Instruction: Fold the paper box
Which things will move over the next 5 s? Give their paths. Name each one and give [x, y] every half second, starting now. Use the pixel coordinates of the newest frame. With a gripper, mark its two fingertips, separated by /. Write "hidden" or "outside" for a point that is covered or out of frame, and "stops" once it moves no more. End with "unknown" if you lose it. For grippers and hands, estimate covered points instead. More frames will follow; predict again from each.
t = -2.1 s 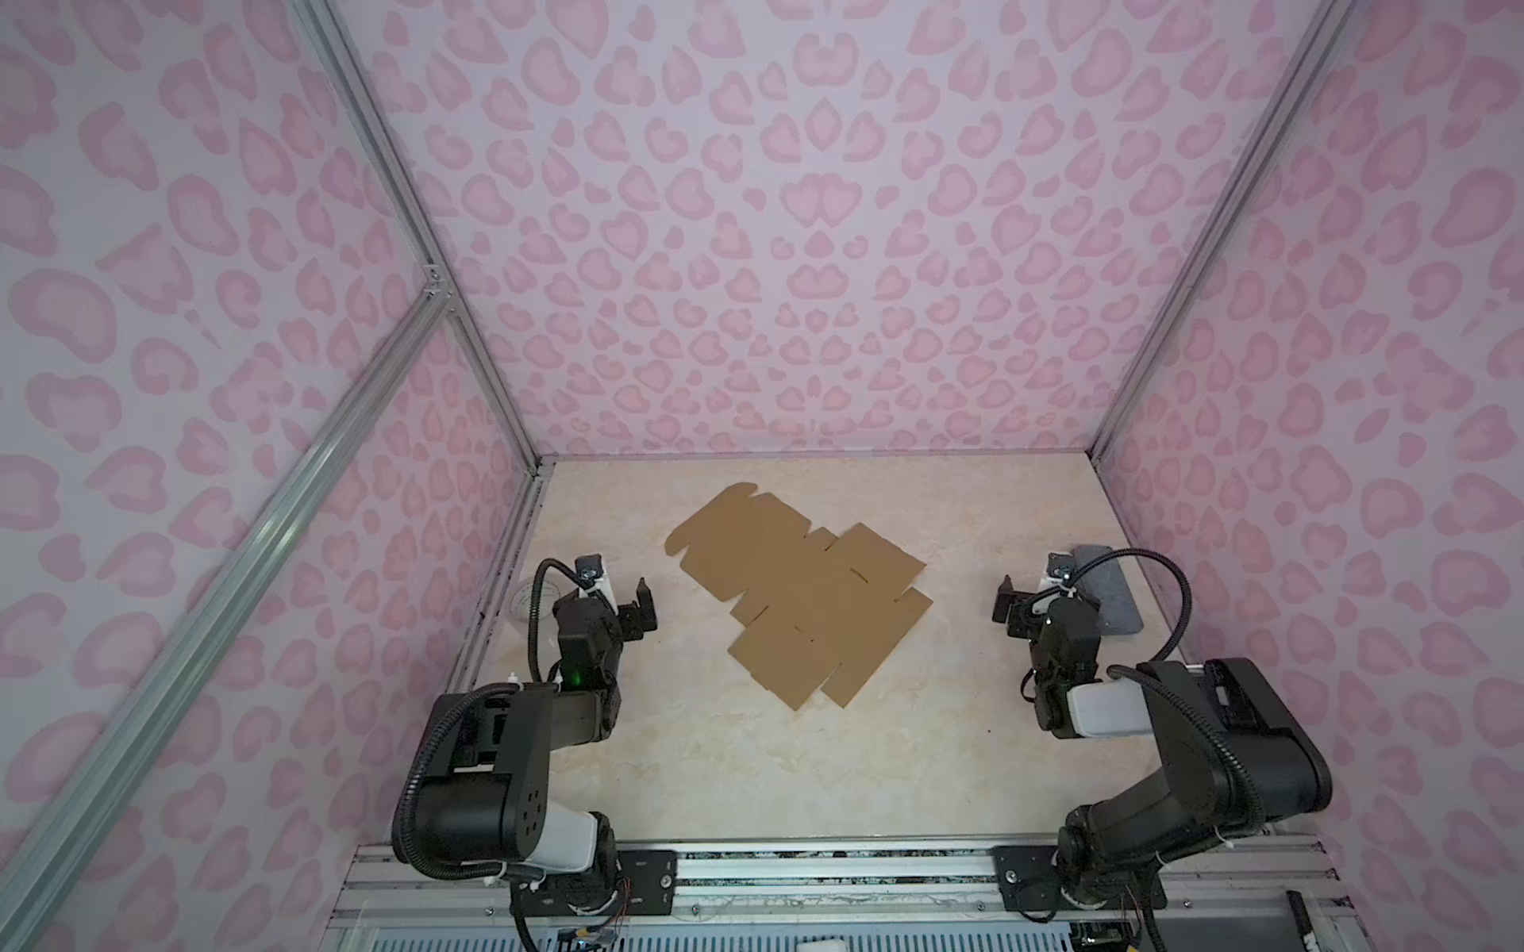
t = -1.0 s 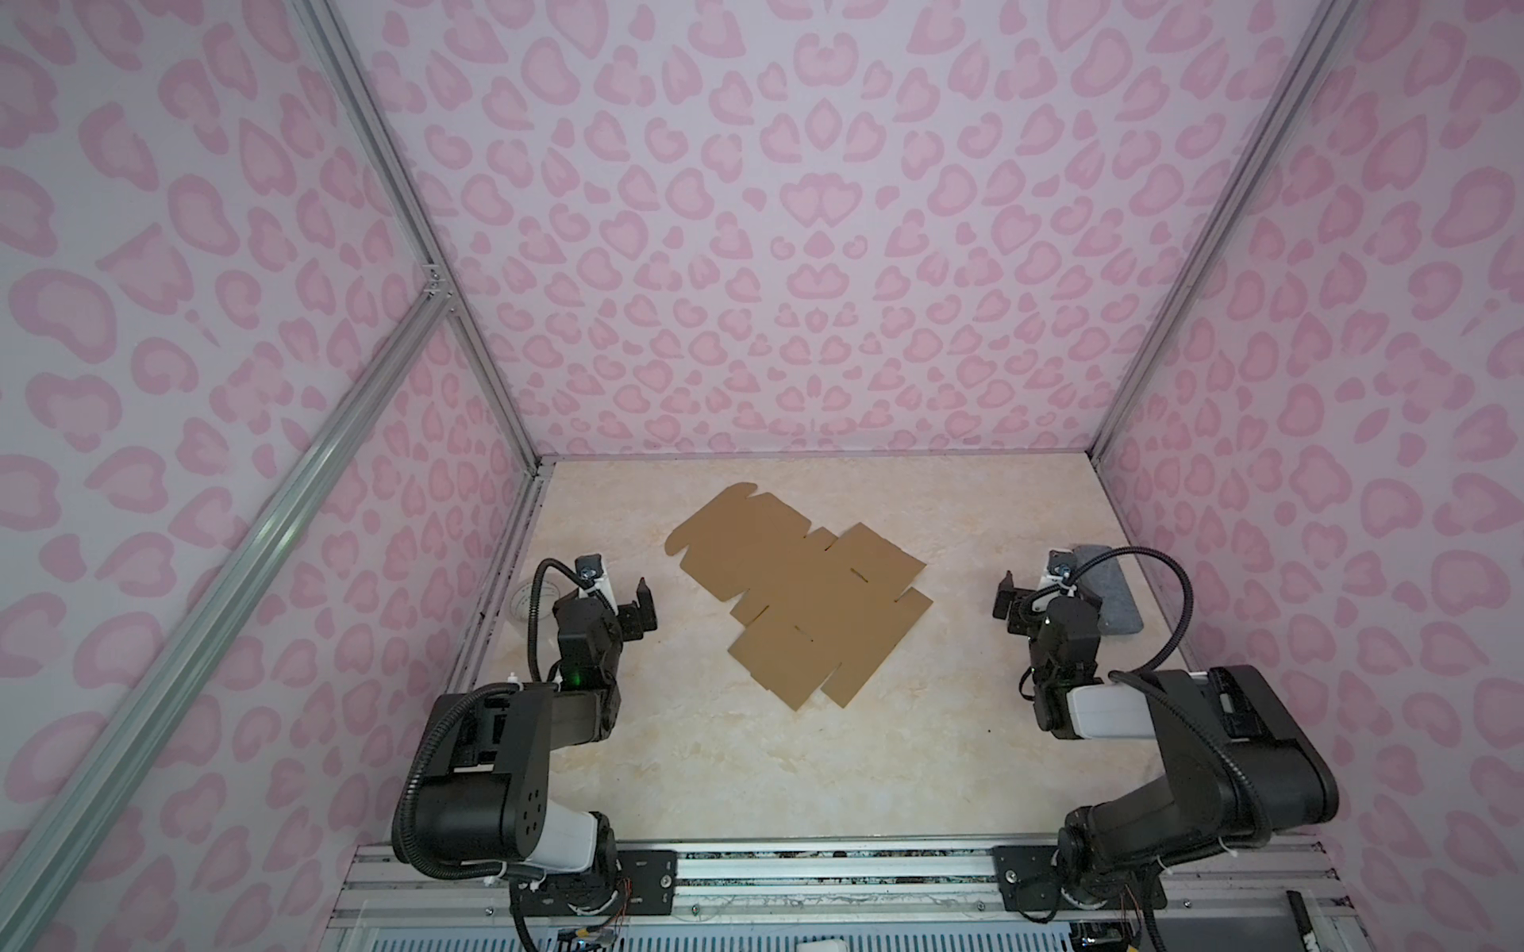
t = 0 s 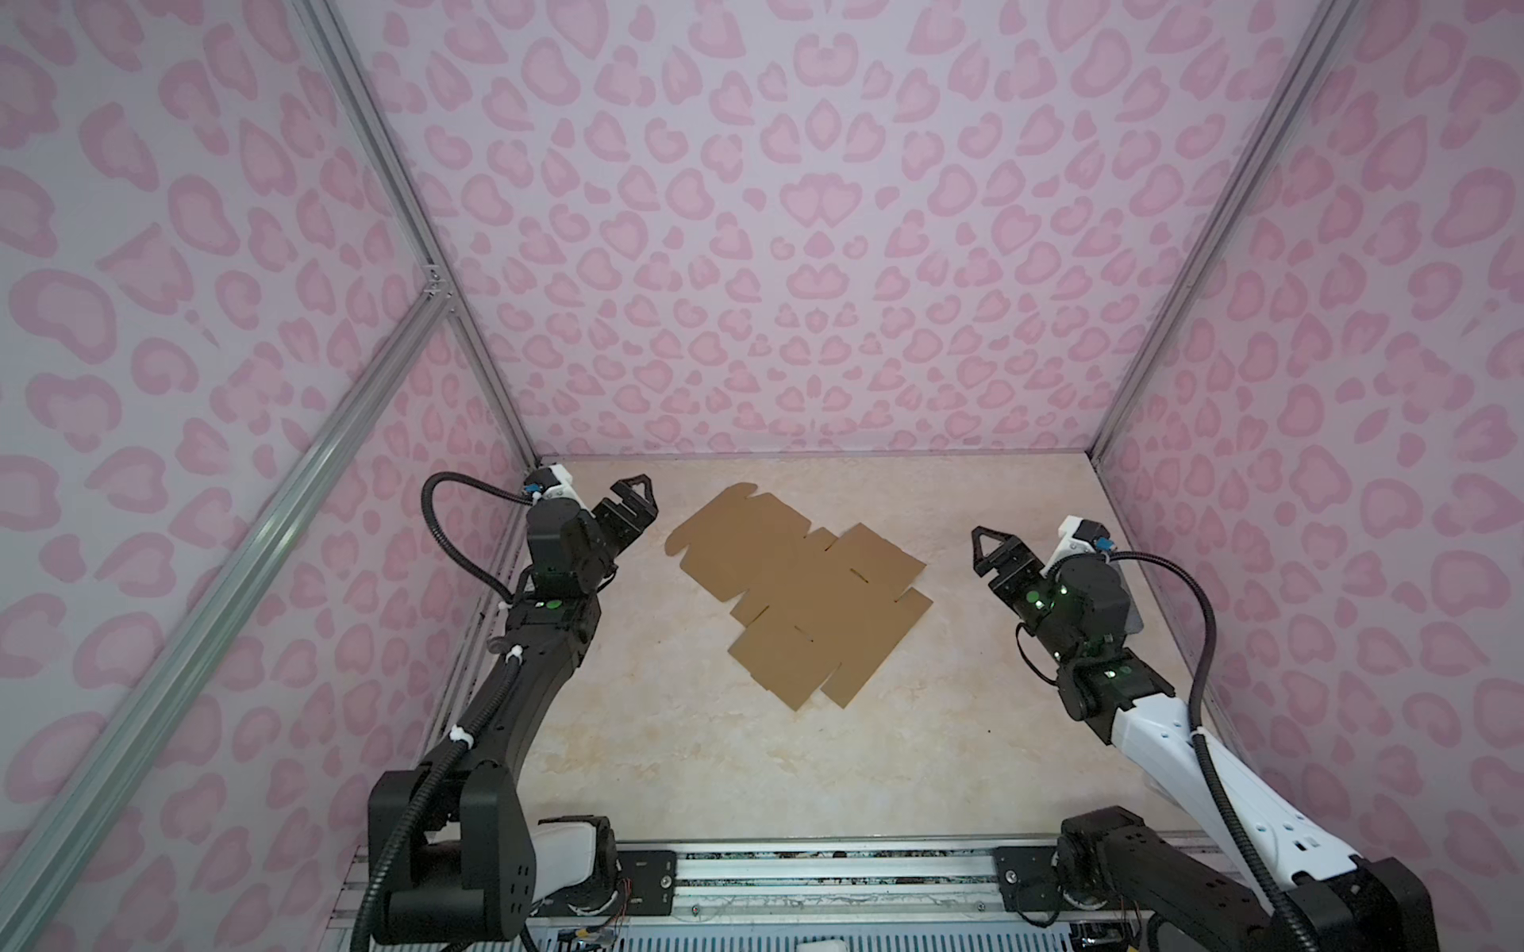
robot's left gripper: [612, 513]/[648, 479] [697, 531]/[746, 511] [710, 552]/[760, 538] [711, 569]/[760, 555] stops
robot's right gripper: [976, 531]/[1006, 560] [908, 604]/[933, 627] [902, 622]/[923, 640] [897, 617]/[915, 634] [892, 613]/[907, 629] [890, 604]/[902, 620] [892, 599]/[904, 614] [891, 618]/[910, 638] [882, 604]/[899, 624] [880, 604]/[892, 623] [879, 594]/[888, 609]

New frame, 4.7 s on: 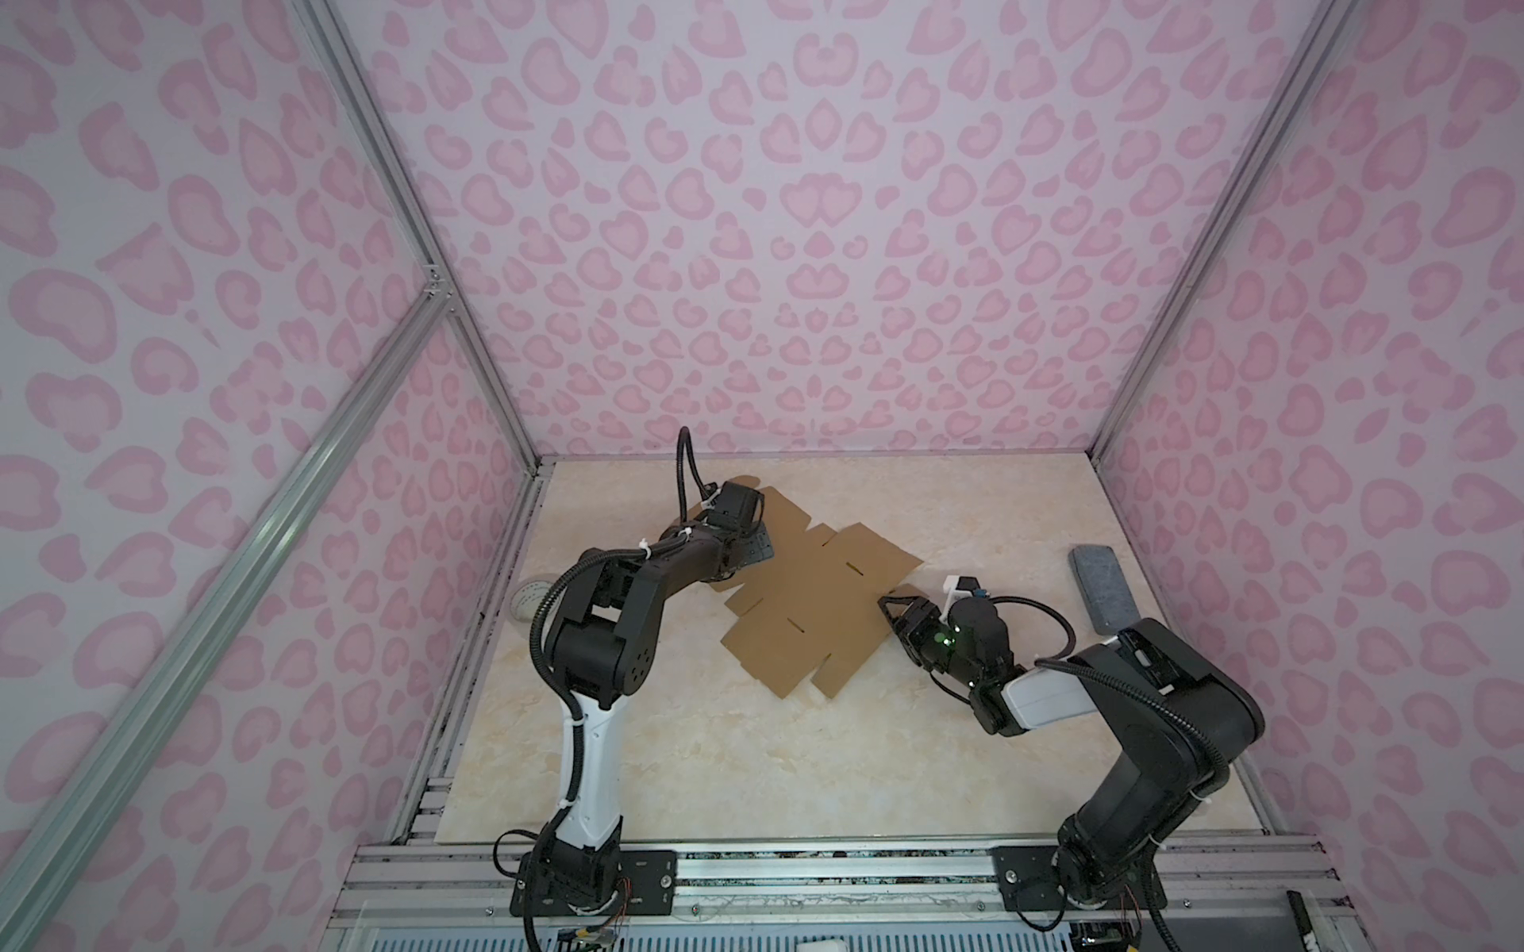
brown cardboard box blank: [798, 585] [801, 584] [804, 583] [872, 533] [846, 585] [863, 633] [875, 656] stops
robot's left gripper: [711, 565]/[758, 549] [711, 565]/[758, 549] [717, 568]/[765, 551] [707, 453]/[758, 429] [651, 521]/[700, 493] [633, 578]/[685, 551] [662, 614]/[713, 587] [708, 644]/[754, 617] [744, 663]/[791, 652] [754, 664]/[783, 660] [772, 664]/[781, 663]
robot's right gripper: [881, 600]/[892, 619] [881, 599]/[888, 609] [888, 600]/[889, 601] [919, 552]/[920, 552] [831, 657]/[832, 656] [824, 713]/[827, 709] [855, 709]/[890, 687] [945, 695]/[984, 705] [967, 691]/[1004, 706] stops

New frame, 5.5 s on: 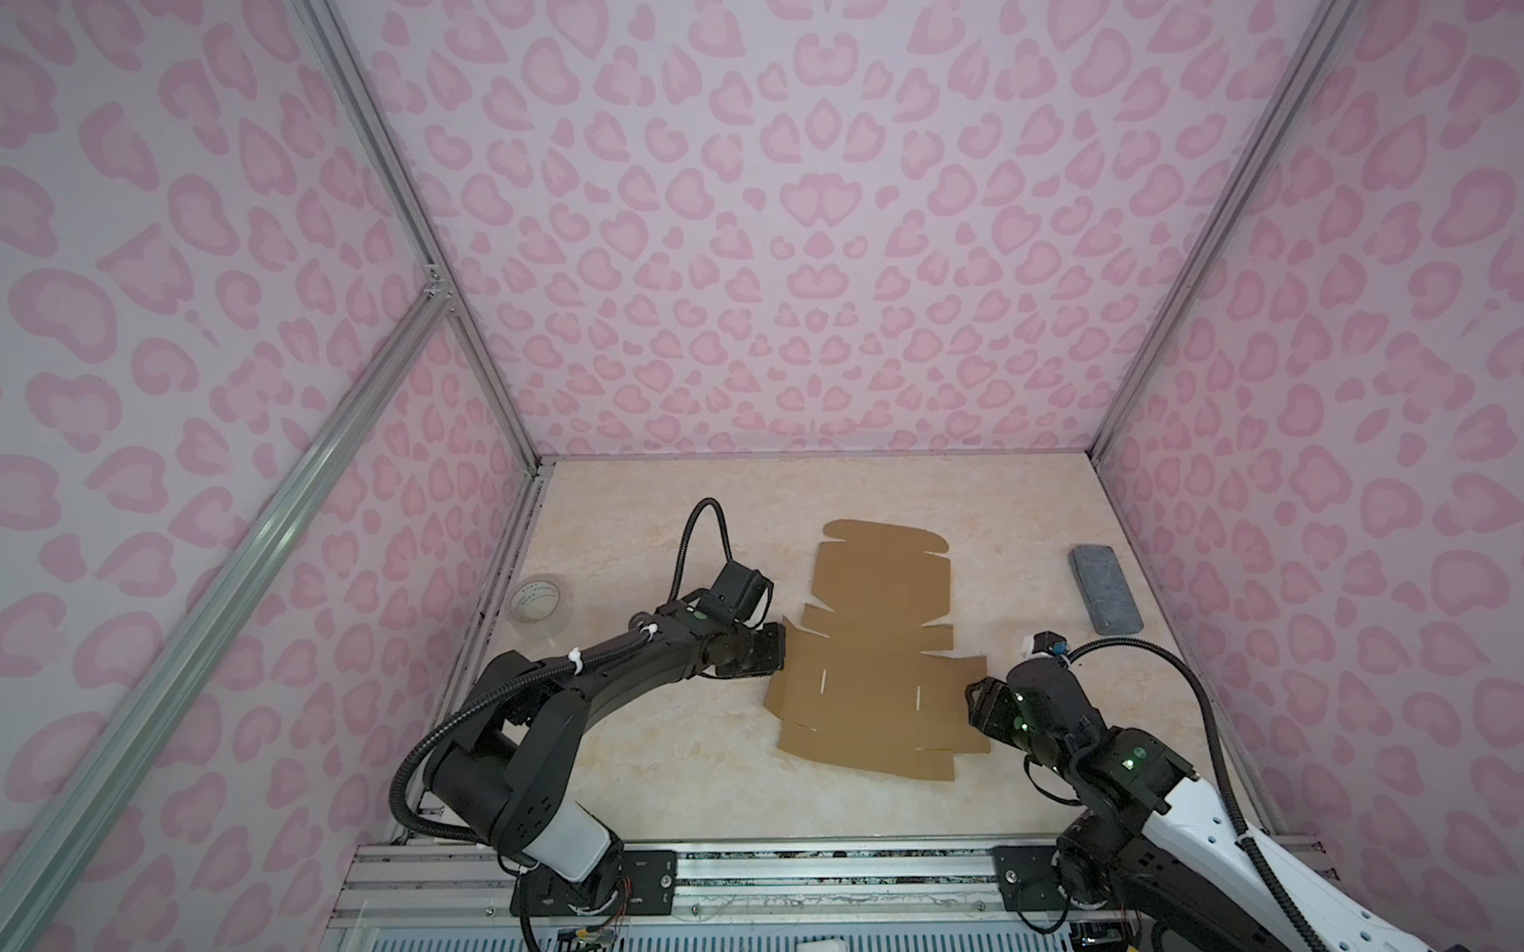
brown cardboard box blank: [876, 657] [825, 613] [811, 606] [810, 607] [810, 607] [808, 605] [821, 599] [836, 612] [849, 616] [854, 607] [839, 643]
robot's left gripper: [779, 660]/[781, 659] [748, 644]/[750, 643] [749, 645]/[751, 644] [759, 648]/[760, 647] [760, 651]/[761, 650] [758, 653]/[759, 652] [735, 636]/[778, 604] [716, 560]/[780, 549] [760, 509]/[824, 531] [779, 508]/[827, 555] [765, 522]/[800, 571]
robot's right gripper: [969, 690]/[1003, 704] [935, 686]/[962, 706] [916, 676]/[926, 700] [906, 680]/[911, 706] [884, 680]/[887, 698] [876, 680]/[877, 683] [892, 652]/[892, 653] [935, 620]/[936, 620] [946, 610]/[946, 610] [943, 594]/[943, 594] [931, 619]/[932, 618]

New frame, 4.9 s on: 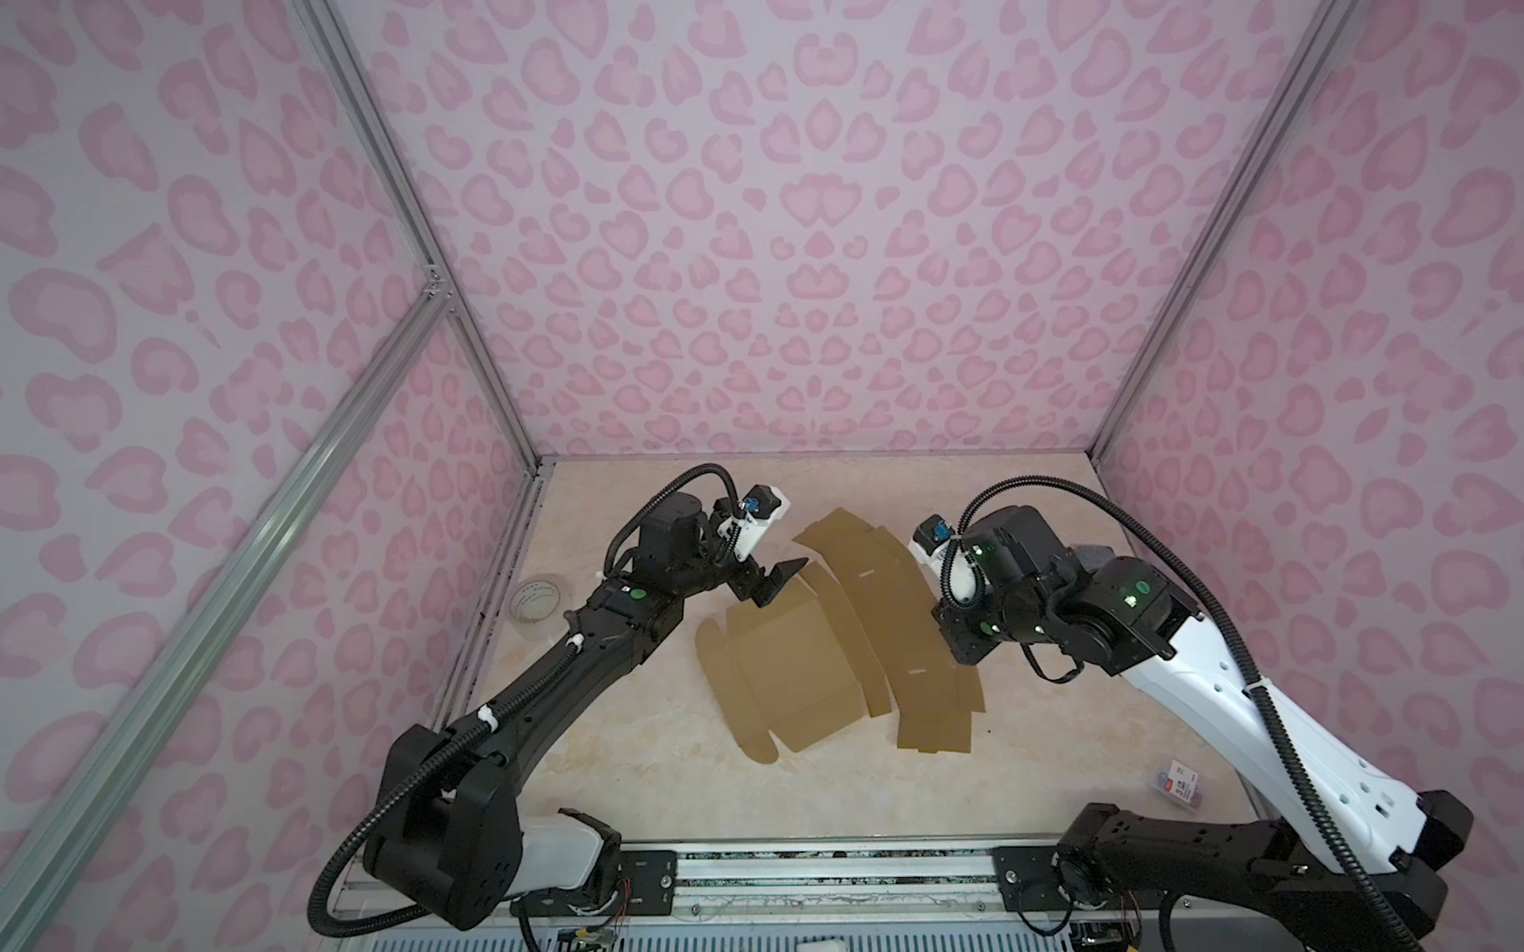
brown cardboard box blank: [841, 638] [833, 659] [828, 670] [826, 674] [826, 676] [817, 646] [817, 621] [855, 621] [890, 626] [898, 638] [895, 640]
robot's left gripper: [767, 513]/[805, 560] [781, 520]/[809, 570] [799, 534]/[813, 567] [804, 539]/[812, 560] [804, 544]/[810, 557] [808, 549]/[809, 551] [785, 500]/[786, 501] [802, 521]/[804, 522] [809, 563]/[810, 564] [813, 577]/[814, 578] [812, 581]/[814, 581]
robot's right gripper: [935, 615]/[935, 614] [920, 627]/[920, 627] [913, 633]/[914, 632] [910, 635]/[911, 635] [909, 635]/[909, 635] [908, 631]/[908, 631] [942, 584]/[992, 561] [935, 508]/[962, 533] [934, 512]/[946, 549] [927, 511]/[936, 541] [925, 531]/[930, 547]

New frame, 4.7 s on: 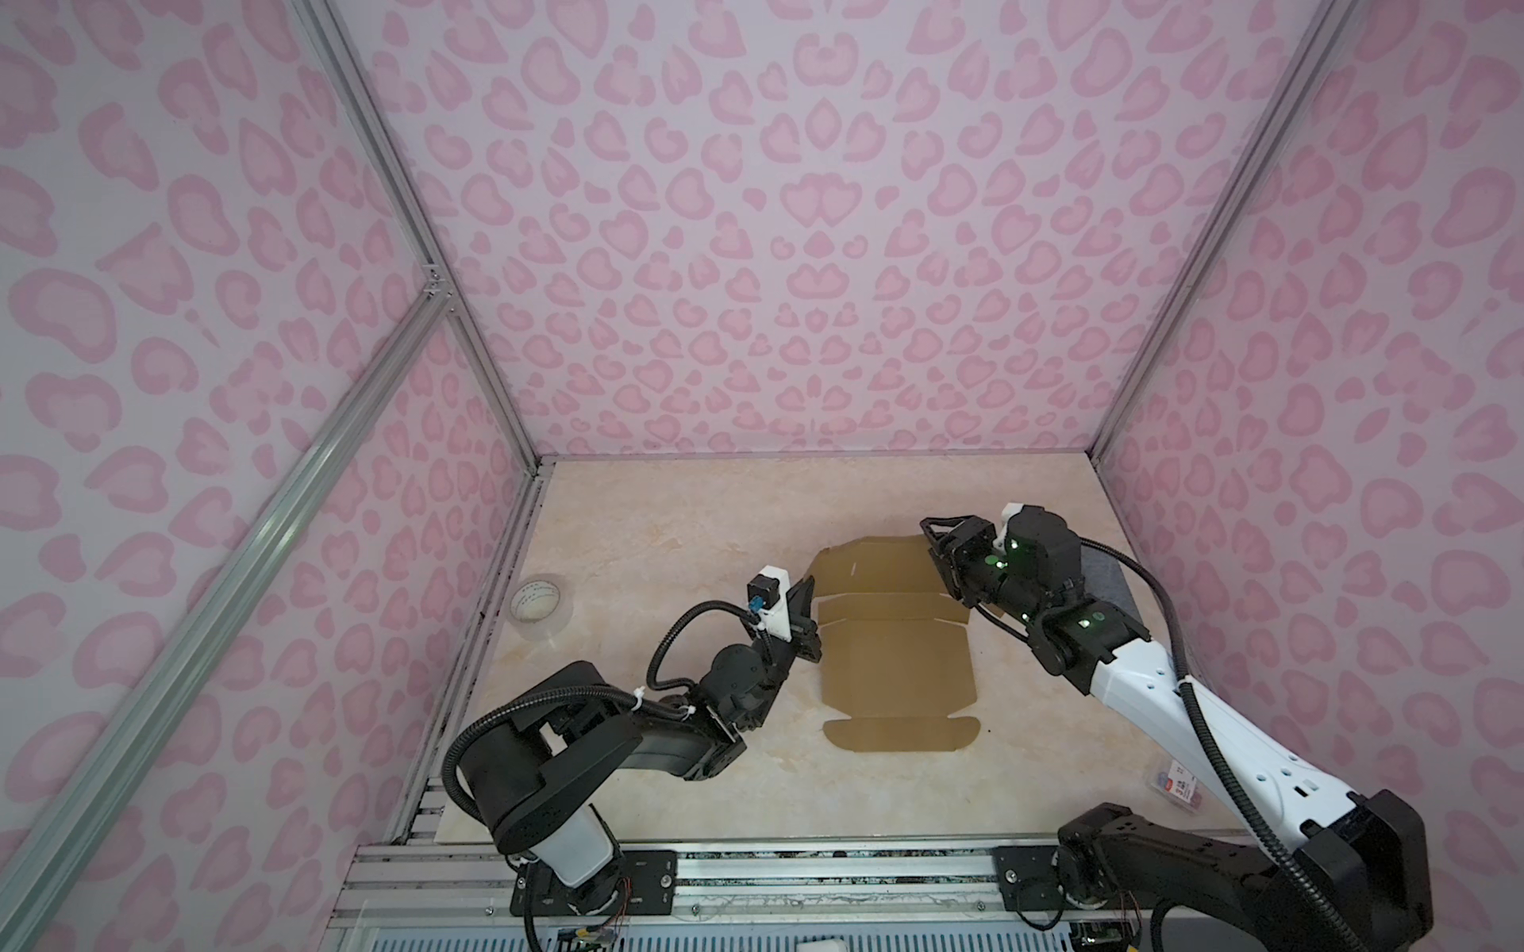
brown cardboard box blank: [895, 638] [895, 643] [907, 643] [920, 654] [927, 665] [937, 669] [946, 671] [955, 671] [965, 673] [966, 655] [963, 641]
robot's left gripper: [812, 579]/[814, 579] [814, 586]/[816, 586] [814, 594]/[815, 595] [811, 611]/[813, 612] [792, 599]/[813, 606] [762, 578]/[795, 586] [777, 594]/[806, 611] [816, 617]/[838, 640] [831, 625]/[851, 651] [840, 642]/[858, 669] [841, 639]/[858, 666]
robot's right gripper: [924, 521]/[932, 546] [924, 536]/[927, 548] [922, 546]/[922, 547] [921, 562]/[922, 562] [934, 582]/[934, 583] stops

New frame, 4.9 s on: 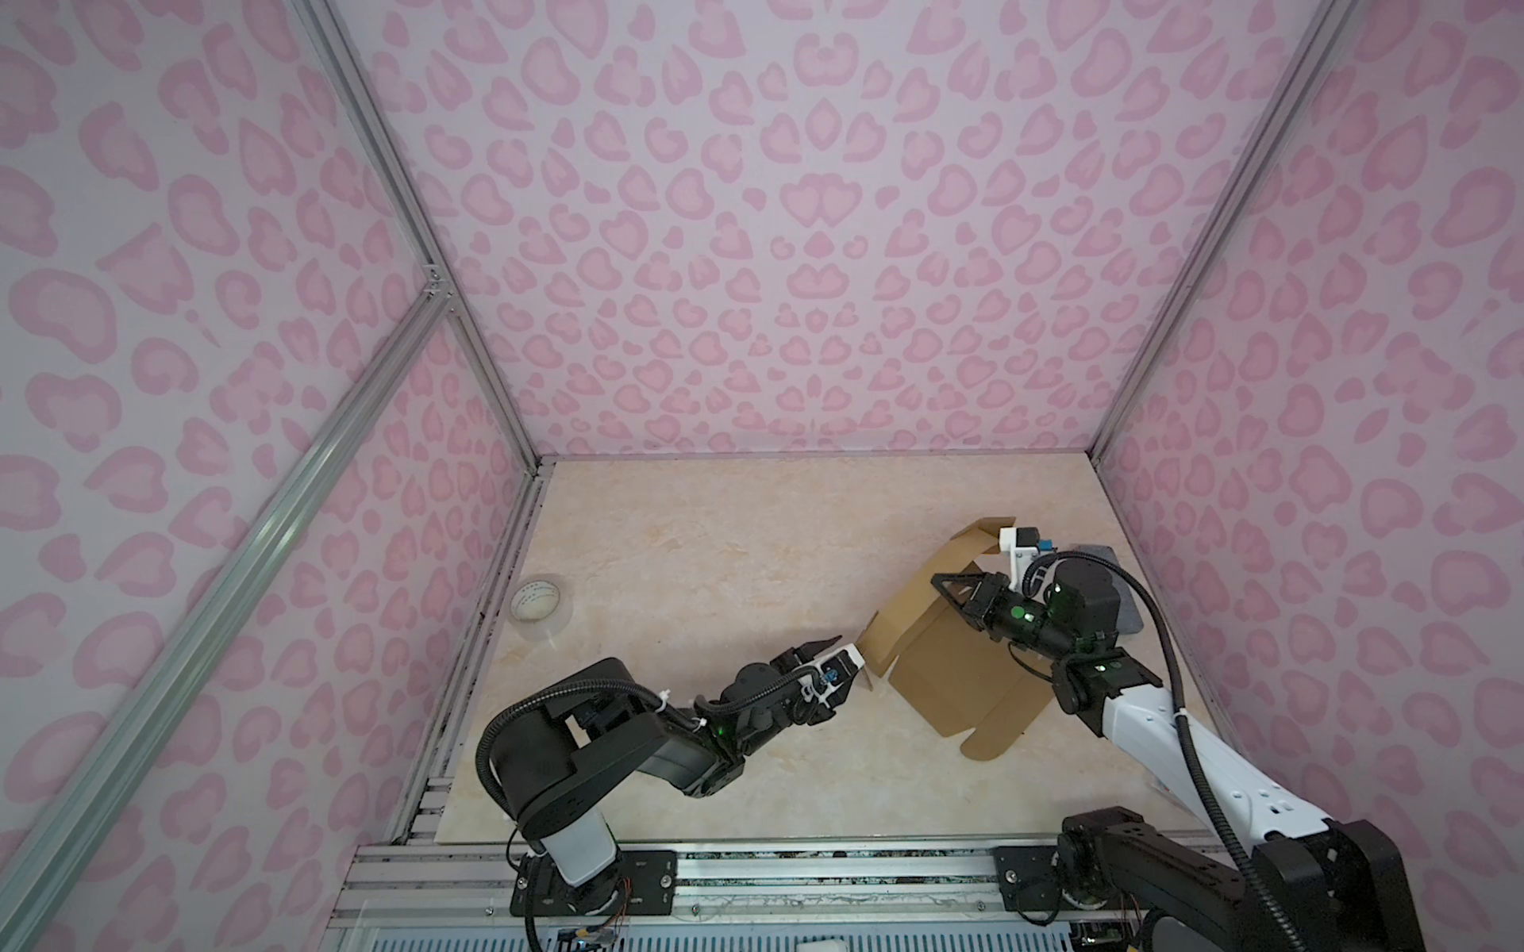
brown cardboard box blank: [962, 640] [964, 645] [966, 652] [970, 659] [978, 663] [985, 661] [992, 661] [999, 663] [1000, 654] [957, 624] [948, 633]
robot's left gripper: [841, 639]/[859, 666] [846, 636]/[863, 664] [852, 640]/[869, 667] [858, 642]/[874, 669] [870, 642]/[884, 670] [882, 646]/[895, 674] [893, 652]/[906, 680] [900, 659]/[912, 687] [905, 659]/[917, 687] [872, 634]/[886, 659] [858, 635]/[873, 659]
robot's right gripper: [934, 578]/[934, 579] [933, 579]/[934, 579] [933, 582]/[933, 582] [940, 589]/[940, 589] [948, 589]/[949, 589] [952, 583]/[952, 583] [954, 578]/[954, 579] [958, 593]/[958, 593] [964, 590]/[964, 590] [943, 571]/[943, 572] [932, 567]/[932, 567]

